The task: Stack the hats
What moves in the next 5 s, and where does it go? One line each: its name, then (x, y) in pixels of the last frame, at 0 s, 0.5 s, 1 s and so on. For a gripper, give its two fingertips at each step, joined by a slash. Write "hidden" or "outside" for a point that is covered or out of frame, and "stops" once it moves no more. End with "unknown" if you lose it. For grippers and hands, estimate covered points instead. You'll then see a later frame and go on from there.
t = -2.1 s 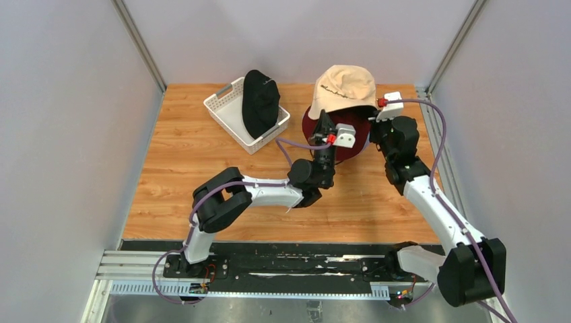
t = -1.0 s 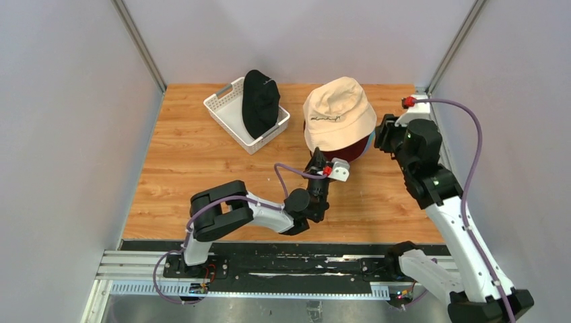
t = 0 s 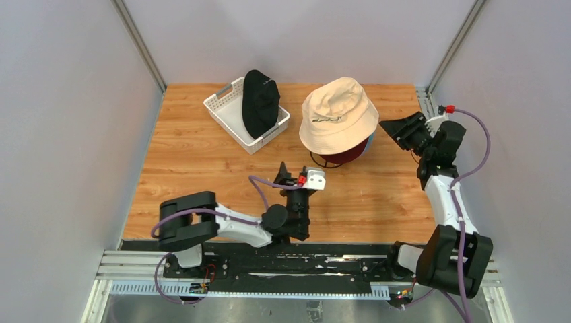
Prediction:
robot's left gripper: (285, 161)/(306, 164) (240, 119)/(263, 116) (266, 119)/(286, 120) (283, 99)/(302, 99) (297, 88)/(315, 88) (301, 92)/(319, 93) (304, 96)/(321, 96) (283, 109)/(300, 107) (277, 115)/(293, 112) (293, 114)/(306, 110) (302, 117)/(312, 114)
robot's right gripper: (382, 122)/(386, 128) (379, 118)/(381, 124) (377, 116)/(378, 122) (374, 115)/(373, 120) (369, 114)/(368, 116) (371, 121)/(371, 121) (370, 130)/(371, 131) stops

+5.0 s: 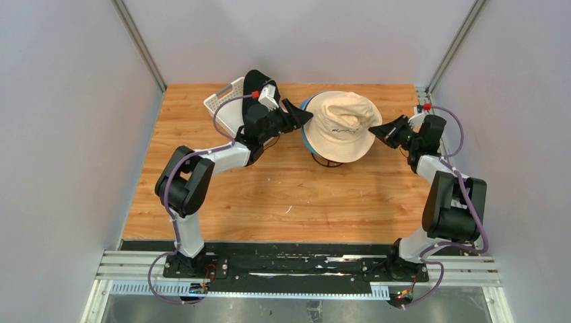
beige bucket hat: (342, 126) (342, 126) (342, 125) (342, 123) (338, 116) (334, 113) (331, 112) (329, 108) stops
blue hat: (335, 127) (335, 127) (336, 126) (336, 124) (334, 118) (331, 116) (330, 114) (326, 112) stops
robot's left gripper: (302, 117)/(312, 114) (306, 117)/(312, 114) (312, 114)/(312, 114) (309, 113)/(309, 113) (305, 109)/(305, 109) (301, 108)/(301, 108) (300, 109)/(300, 109) (299, 108)/(299, 108) (298, 108)/(298, 108) (297, 110)/(297, 110) (283, 136)/(288, 134)
robot's right gripper: (371, 129)/(371, 129) (371, 129)/(371, 129) (371, 129)/(371, 129) (372, 126)/(373, 126) (368, 121)/(368, 121) (359, 118)/(360, 118) (358, 114)/(359, 114) (356, 110)/(356, 110) (354, 111)/(355, 111) (353, 121)/(363, 123) (362, 121)/(374, 122)

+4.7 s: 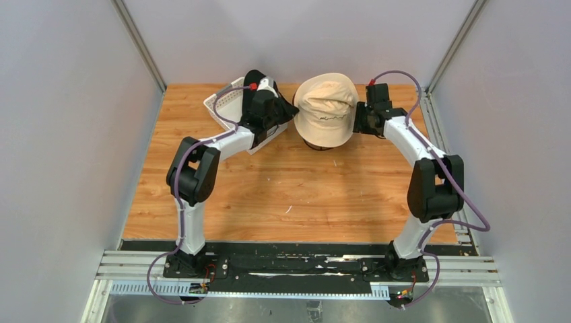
black hat: (260, 103) (246, 96) stops
white plastic basket: (246, 115) (231, 107) stops
blue hat: (325, 112) (324, 110) (324, 110) (324, 110) (324, 110) (324, 110) (324, 114) (324, 122) stops
robot's left gripper: (295, 112)/(296, 111) (279, 138)/(285, 136) (276, 127)/(285, 124) (281, 94)/(294, 92) (291, 74)/(303, 71) (311, 79)/(322, 78) (302, 98)/(312, 98) (307, 124)/(317, 124) (265, 122)/(280, 120) (284, 113)/(295, 110) (292, 105)/(301, 103)
robot's right gripper: (356, 130)/(367, 131) (365, 113)/(378, 115) (362, 116)/(375, 117) (354, 118)/(367, 119) (352, 126)/(365, 127) (351, 126)/(363, 128) (351, 120)/(364, 122) (354, 113)/(367, 115) (361, 109)/(374, 111) (370, 117)/(383, 120) (372, 120)/(384, 123)

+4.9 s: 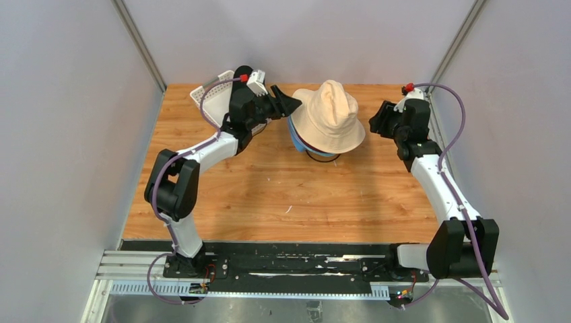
robot's left gripper: (291, 103)/(300, 102) (288, 103)/(297, 101) (289, 107)/(298, 104) (295, 106)/(298, 105) (297, 106)/(297, 106) (294, 115)/(294, 115) (294, 116)/(294, 116) (294, 118)/(294, 118) (292, 121)/(292, 121) stops
robot's right gripper: (371, 120)/(384, 123) (372, 121)/(384, 123) (372, 121)/(385, 124) (374, 122)/(386, 125) (374, 130)/(385, 135) (364, 130)/(371, 135) (363, 125)/(366, 131) (364, 126)/(364, 126) (357, 134)/(358, 134) stops

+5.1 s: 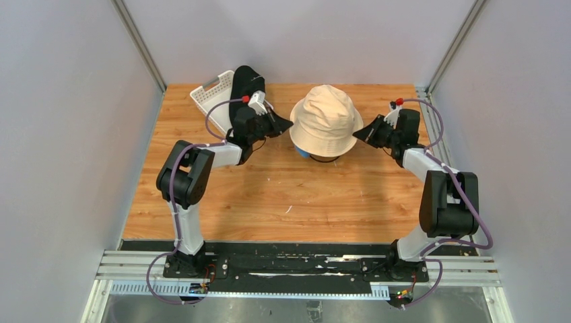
robot's left gripper: (290, 124)/(290, 124) (280, 133)/(282, 132) (268, 122)/(272, 121) (283, 118)/(290, 118) (302, 123)/(308, 123) (297, 110)/(303, 110) (280, 117)/(287, 117) (286, 118)/(292, 117) (287, 117)/(292, 116) (290, 119)/(295, 117) (295, 115)/(297, 114)
robot's right gripper: (355, 135)/(356, 135) (350, 146)/(356, 148) (362, 141)/(370, 143) (369, 117)/(378, 120) (356, 113)/(365, 114) (349, 120)/(358, 121) (372, 116)/(381, 118) (369, 128)/(375, 131) (366, 128)/(371, 132) (365, 125)/(370, 129) (369, 123)/(373, 127)

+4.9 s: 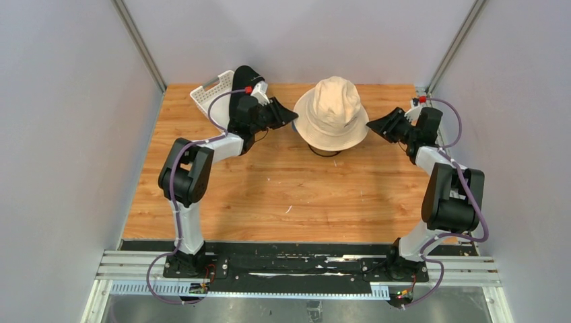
robot's left gripper: (294, 116)/(298, 115) (295, 115)/(295, 115) (295, 114)/(295, 114) (295, 114)/(295, 114) (294, 113)/(294, 113) (296, 113)/(296, 113) (273, 113)/(277, 112) (233, 95)/(250, 91) (228, 98)/(242, 93) (252, 93)/(268, 91) (250, 99)/(266, 99)
robot's right gripper: (368, 124)/(372, 128) (369, 121)/(373, 126) (366, 117)/(368, 121) (367, 119)/(367, 119) (358, 119)/(359, 119) (358, 121)/(359, 121) (374, 111)/(386, 113) (364, 108)/(377, 108) (362, 108)/(375, 108) stops

